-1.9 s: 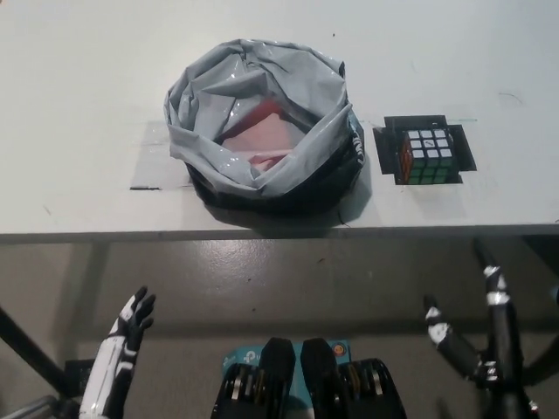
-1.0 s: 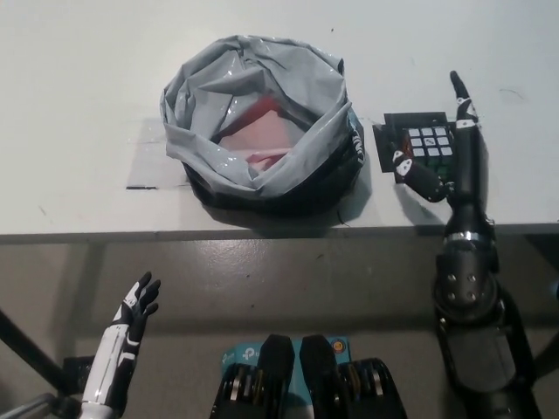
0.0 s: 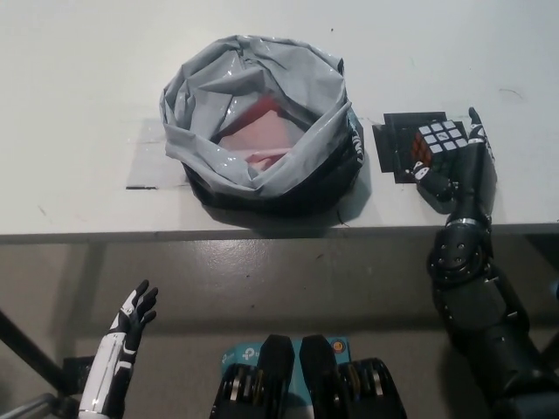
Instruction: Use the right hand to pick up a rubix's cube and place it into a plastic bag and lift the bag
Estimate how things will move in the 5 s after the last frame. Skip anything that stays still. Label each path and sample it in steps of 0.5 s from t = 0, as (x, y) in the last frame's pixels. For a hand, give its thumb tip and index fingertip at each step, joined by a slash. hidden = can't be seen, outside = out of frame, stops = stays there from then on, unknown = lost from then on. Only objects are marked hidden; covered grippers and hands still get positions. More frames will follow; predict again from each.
Rubik's cube: (439, 148) (436, 147) (432, 145) (437, 136) (442, 131) (461, 124) (464, 118) (451, 79) (383, 14) (303, 23) (253, 72)
right robot hand: (413, 166)/(472, 108) (409, 165)/(465, 109) (406, 160)/(461, 107) (421, 135)/(454, 107) (434, 125)/(456, 108) (464, 111)/(492, 109) (480, 100)/(499, 114) (478, 64)/(483, 78) (410, 11)/(423, 14) (321, 7)/(338, 13) (258, 49)/(281, 52)

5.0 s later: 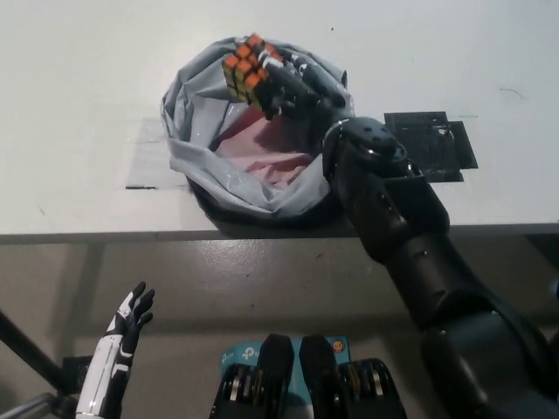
Rubik's cube: (253, 72) (247, 133) (245, 134) (245, 134) (245, 134) (245, 134) (245, 134) (246, 134) (255, 133) (282, 129) (300, 122)
grey and black plastic bag: (263, 131) (267, 130) (264, 129) (263, 129) (262, 129) (263, 129) (264, 129) (269, 130) (279, 123) (293, 101) (308, 84)
left robot hand: (139, 324)/(143, 283) (140, 321)/(144, 279) (139, 315)/(147, 271) (138, 316)/(146, 271) (138, 317)/(145, 271) (139, 317)/(147, 271) (139, 317)/(148, 271) (139, 317)/(148, 271) (139, 315)/(148, 270) (139, 312)/(148, 268) (140, 309)/(148, 265)
right robot hand: (258, 49)/(281, 52) (256, 83)/(273, 52) (209, 19)/(264, 0) (276, 5)/(331, 0) (313, 26)/(353, 0) (306, 71)/(337, 3) (298, 100)/(326, 21) (317, 120)/(341, 61) (347, 113)/(365, 74) (336, 43)/(357, 13) (333, 5)/(357, 0)

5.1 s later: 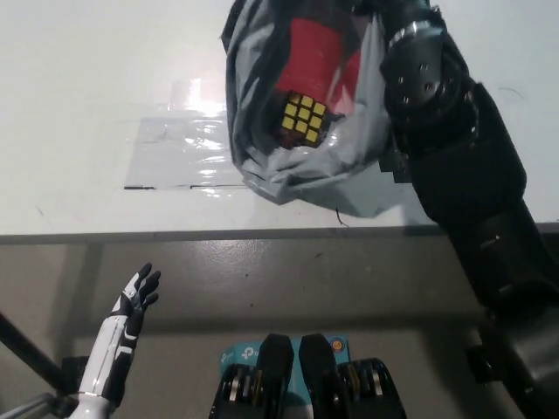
Rubik's cube: (302, 120) (307, 30) (315, 17) hidden (243, 14) (232, 80) (227, 117) (246, 136) (244, 135) (244, 129) (246, 126)
grey and black plastic bag: (310, 82) (321, 7) (333, 0) (293, 0) (259, 0) (248, 40) (245, 77) (269, 97) (278, 98) (284, 98) (287, 96)
left robot hand: (141, 308)/(148, 264) (141, 308)/(149, 264) (141, 308)/(149, 265) (144, 308)/(152, 264) (155, 309)/(155, 262) (169, 305)/(162, 257) (181, 303)/(169, 255) (186, 301)/(171, 254) (187, 300)/(172, 252) (188, 298)/(172, 250) (189, 296)/(173, 247)
right robot hand: (334, 0)/(358, 0) outside outside outside outside outside (287, 0)/(308, 0) (322, 9)/(348, 0) (340, 31)/(380, 0) (358, 7)/(401, 0) (385, 0)/(434, 0)

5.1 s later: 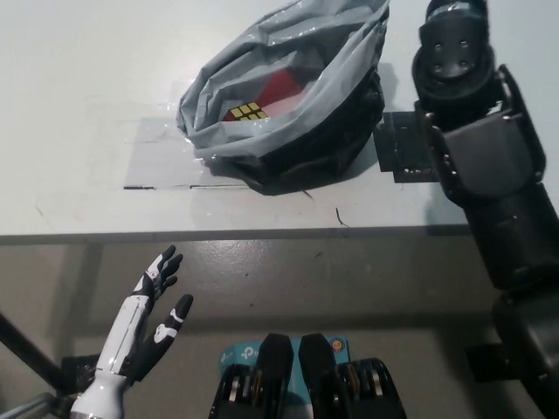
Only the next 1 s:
left robot hand: (190, 295)/(173, 246) (173, 274)/(177, 228) (169, 258)/(177, 214)
right robot hand: (391, 0)/(441, 0) (430, 0)/(503, 0) (457, 151)/(550, 94)

